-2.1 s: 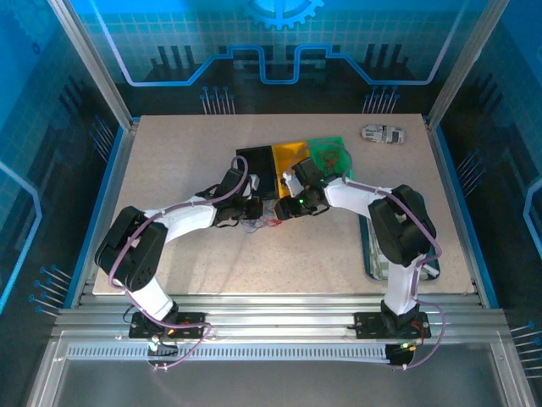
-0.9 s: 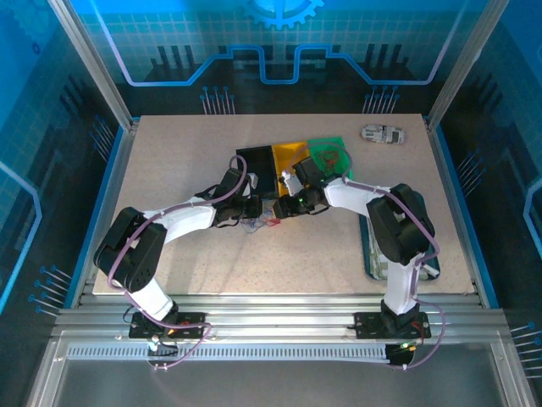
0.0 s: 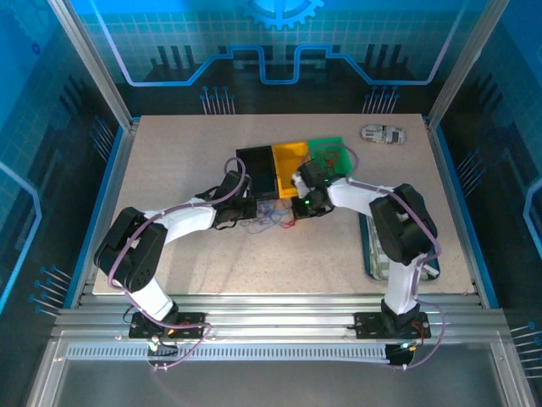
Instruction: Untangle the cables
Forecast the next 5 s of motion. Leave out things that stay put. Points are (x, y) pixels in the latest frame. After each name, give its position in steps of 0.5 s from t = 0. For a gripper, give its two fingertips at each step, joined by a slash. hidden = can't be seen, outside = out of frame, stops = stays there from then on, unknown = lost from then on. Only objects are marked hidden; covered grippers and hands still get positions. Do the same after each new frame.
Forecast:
red cable: (288, 218) (316, 210) (316, 209) (317, 207) (321, 205) (338, 198) (344, 154) (325, 159) hidden (328, 159) (328, 159)
blue cable: (274, 213) (297, 210) (299, 210) (301, 210) (301, 209) (287, 205) (302, 214) (303, 213) (302, 211) (296, 212) (282, 214)
blue cable: (266, 218) (284, 218) (285, 218) (287, 219) (284, 218) (270, 216) (279, 216) (279, 215) (276, 214) (275, 216) (267, 215)
purple cable: (262, 210) (266, 209) (269, 212) (272, 214) (270, 215) (256, 215) hidden hidden hidden hidden (268, 210)
purple cable: (253, 223) (253, 225) (255, 225) (256, 225) (253, 226) (236, 228) (229, 226) stops
robot's left gripper: (251, 208)/(251, 208) (243, 213)/(243, 213) (263, 199)/(284, 206) (272, 209)/(290, 219) (280, 211)/(280, 211) (242, 212)/(242, 212) (269, 214)/(269, 214) (271, 212)/(271, 212) (270, 209)/(270, 209) (264, 209)/(273, 210) (254, 208)/(265, 208)
robot's right gripper: (296, 214)/(296, 214) (325, 205)/(325, 205) (322, 203)/(322, 203) (324, 200)/(324, 200) (330, 199)/(330, 199) (357, 197)/(357, 197) (354, 154)/(354, 154) (328, 150)/(338, 153) (302, 185)/(315, 184) (290, 216)/(301, 214) (277, 228)/(286, 224)

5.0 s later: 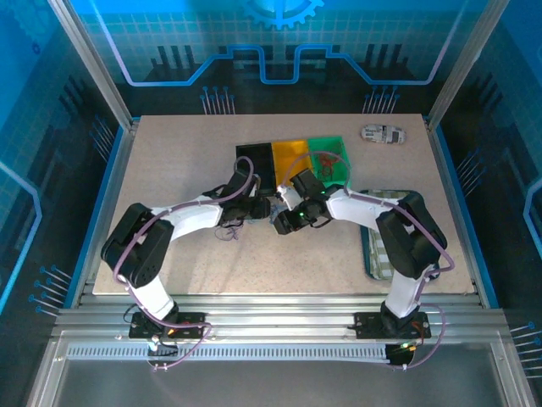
blue cable: (282, 214) (279, 213) (288, 214) (296, 210) (299, 209) (301, 209) (304, 209) (297, 204) (318, 200) (329, 189) (314, 169)
blue cable: (267, 215) (261, 213) (263, 211) (269, 206) (274, 205) (279, 205) (284, 205) (274, 200) (247, 202) (230, 204) (232, 204)
purple cable: (268, 210) (266, 209) (267, 211) (269, 207) (272, 206) (276, 206) (280, 206) (266, 204) (241, 207) (225, 210) hidden
robot's left gripper: (255, 208)/(265, 208) (237, 198)/(248, 195) (237, 203)/(250, 200) (247, 205)/(262, 204) (256, 210)/(271, 209) (264, 206)/(280, 208) (273, 207)/(282, 209) (270, 210)/(270, 210) (229, 212)/(229, 212) (215, 217)/(215, 217) (230, 211)/(230, 211)
robot's right gripper: (277, 228)/(286, 224) (269, 224)/(275, 221) (273, 220)/(273, 220) (277, 201)/(277, 201) (279, 199)/(279, 199) (285, 200)/(285, 200) (287, 199)/(287, 199) (298, 197)/(298, 197) (346, 178)/(346, 178) (359, 170)/(359, 170) (329, 109)/(329, 109)

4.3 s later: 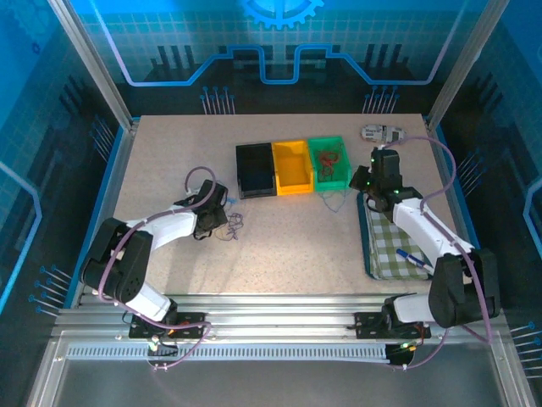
blue cable: (335, 198) (320, 177) (305, 157) (298, 152) (296, 158) (294, 164) (294, 167) stops
blue cable: (229, 204) (231, 204) (234, 204) (235, 204) (235, 204) (235, 204) (240, 198) (247, 189) (252, 184) stops
purple cable: (225, 210) hidden hidden hidden hidden hidden hidden hidden (247, 192) stops
robot's left gripper: (212, 219)/(212, 219) (229, 211)/(229, 211) (230, 211)/(230, 211) (230, 211)/(230, 211) (231, 210)/(231, 210) (231, 210)/(231, 210) (233, 205)/(233, 205) (247, 193)/(247, 193) (251, 181)/(251, 181) (252, 183)/(252, 183) (253, 187)/(253, 187)
robot's right gripper: (360, 174)/(360, 174) (337, 130)/(337, 130) (312, 118)/(312, 118) (295, 128)/(295, 128) (296, 125)/(296, 125) (295, 135)/(295, 135) (292, 151)/(305, 152) (277, 174)/(288, 173) (270, 179)/(278, 178) (262, 182)/(268, 181) (264, 182)/(272, 181)

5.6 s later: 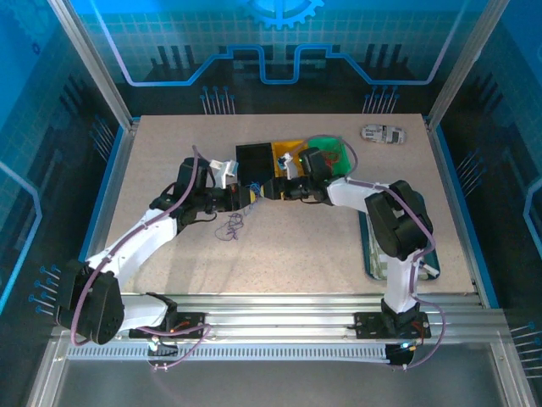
blue cable: (254, 194) (256, 195) (262, 192) (288, 180) (308, 152) (295, 143) (290, 162) stops
purple cable: (251, 203) (251, 204) (249, 206) (244, 213) (240, 215) (241, 209) (242, 207) (242, 203) (242, 186) (248, 177) (255, 169)
robot's left gripper: (253, 196)/(253, 196) (253, 200)/(253, 200) (252, 201)/(252, 201) (238, 226)/(238, 226) (238, 223)/(238, 223) (241, 209)/(241, 209) (241, 208)/(241, 208) (242, 204)/(242, 204) (241, 190)/(241, 190) (243, 188)/(243, 188) (253, 161)/(255, 160)
robot's right gripper: (261, 192)/(270, 193) (254, 193)/(260, 192) (261, 188)/(261, 188) (322, 160)/(322, 160) (331, 135)/(331, 135) (307, 126)/(307, 126) (301, 147)/(301, 147) (293, 150)/(306, 151) (290, 142)/(302, 142) (285, 169)/(296, 169) (286, 178)/(296, 177)

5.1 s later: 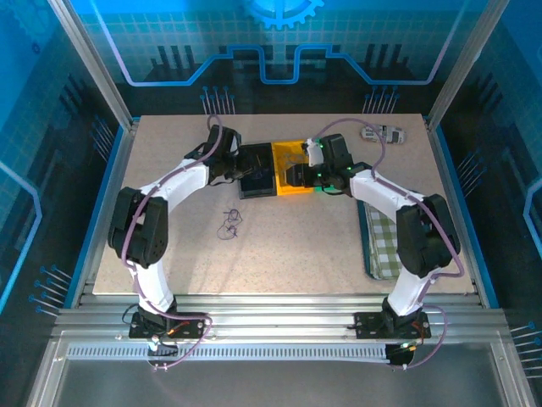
purple cable: (229, 226) (229, 226) (229, 226) (228, 224) (232, 211) (247, 182) (253, 175) stops
robot's left gripper: (249, 167)/(256, 164) (226, 169)/(246, 162) (215, 223)/(239, 218) (229, 229)/(229, 229) (232, 194)/(232, 194) (246, 164)/(260, 164) (201, 166)/(226, 159) (141, 214)/(169, 201) (150, 198)/(178, 186) (165, 190)/(194, 186) (168, 188)/(197, 185)
robot's right gripper: (287, 177)/(297, 176) (288, 173)/(298, 172) (286, 177)/(296, 176) (286, 176)/(296, 175) (290, 174)/(301, 174) (305, 170)/(316, 171) (333, 170)/(346, 171) (362, 201)/(390, 204) (352, 191)/(380, 189) (349, 191)/(376, 187) (347, 191)/(375, 186)

